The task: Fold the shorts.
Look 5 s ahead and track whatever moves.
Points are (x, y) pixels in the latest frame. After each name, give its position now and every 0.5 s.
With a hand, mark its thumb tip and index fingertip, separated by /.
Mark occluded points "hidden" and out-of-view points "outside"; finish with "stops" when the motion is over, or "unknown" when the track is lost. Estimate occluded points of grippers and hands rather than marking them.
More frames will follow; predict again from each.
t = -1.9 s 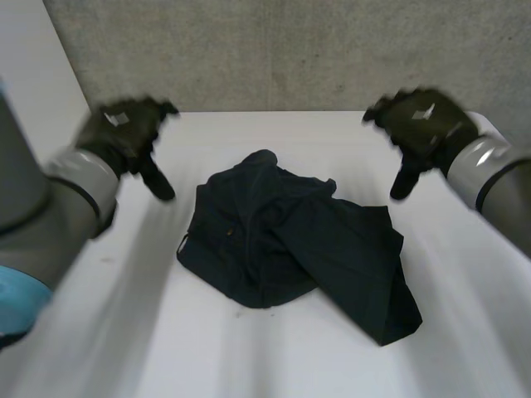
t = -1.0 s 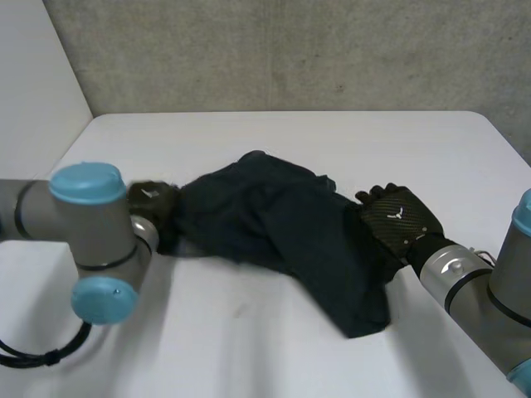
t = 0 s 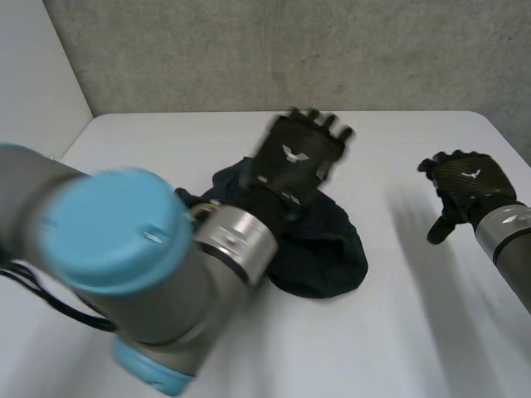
dark navy shorts: (280, 231) (298, 236) (316, 241) (334, 246) (337, 246) (338, 245) (335, 241) (319, 238) (312, 236) (311, 230) (308, 221)
left robot hand: (319, 184)/(350, 130) (274, 211)/(300, 149) (229, 238)/(249, 168) (184, 265)/(199, 187) (196, 270)/(212, 192) (234, 270)/(247, 193) (287, 262)/(294, 206) (247, 215)/(256, 191) (237, 173)/(246, 156) (247, 160)/(256, 140) (242, 150)/(249, 128)
right robot hand: (433, 240)/(420, 168) (402, 243)/(386, 175) (370, 246)/(352, 182) (339, 249)/(319, 189) (336, 249)/(319, 207) (337, 228)/(317, 196) (343, 192)/(319, 159) (363, 197)/(341, 165) (362, 207)/(342, 170) (356, 201)/(339, 167) (359, 189)/(346, 166)

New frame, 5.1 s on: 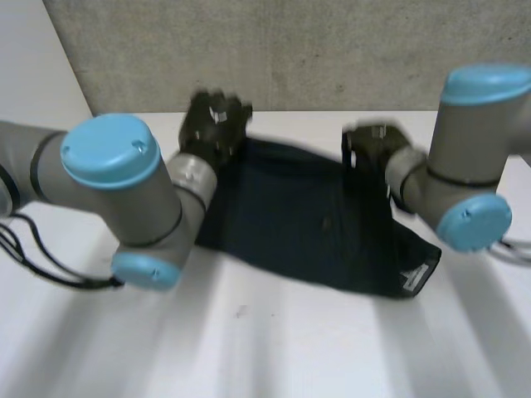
dark navy shorts: (307, 220) (274, 186) (259, 213) (259, 222) (259, 224) (257, 223) (254, 218) (264, 252) (270, 266) (273, 256) (268, 214)
left robot hand: (241, 148)/(248, 126) (229, 155)/(239, 131) (218, 267)/(237, 220) (199, 288)/(215, 242) (179, 296)/(190, 253) (163, 286)/(172, 250) (158, 278)/(167, 245) (151, 327)/(173, 259) (143, 362)/(168, 282) (134, 355)/(154, 286) (127, 222)/(138, 189)
right robot hand: (359, 187)/(347, 166) (346, 174)/(330, 148) (350, 288)/(326, 230) (361, 306)/(338, 247) (370, 308)/(351, 253) (365, 296)/(347, 244) (355, 263)/(340, 236) (376, 294)/(353, 269) (382, 306)/(356, 278) (381, 287)/(355, 257) (395, 212)/(372, 182)

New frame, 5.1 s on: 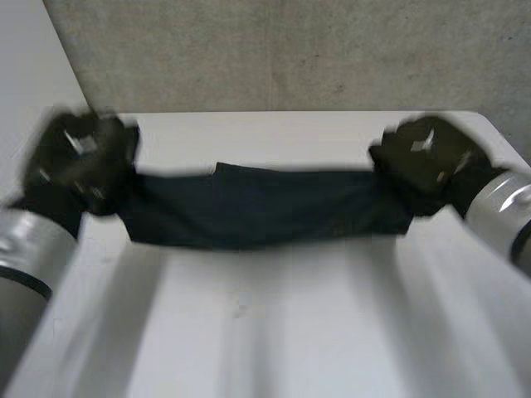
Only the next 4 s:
dark navy shorts: (267, 206) (265, 197) (263, 137) (254, 89) (276, 215) (289, 255) (309, 232) (319, 214) (319, 220)
left robot hand: (125, 195)/(134, 170) (124, 116)/(130, 93) (170, 122)/(180, 104) outside (166, 286)/(183, 250) (175, 281)/(194, 246) (226, 191)/(239, 169) (240, 192)/(250, 153) (223, 254)/(234, 180)
right robot hand: (398, 197)/(376, 167) (407, 114)/(387, 90) (381, 159)/(363, 139) outside (373, 266)/(353, 238) (408, 304)/(382, 275) (415, 237)/(396, 214) (412, 221)/(398, 191) (416, 263)/(400, 218)

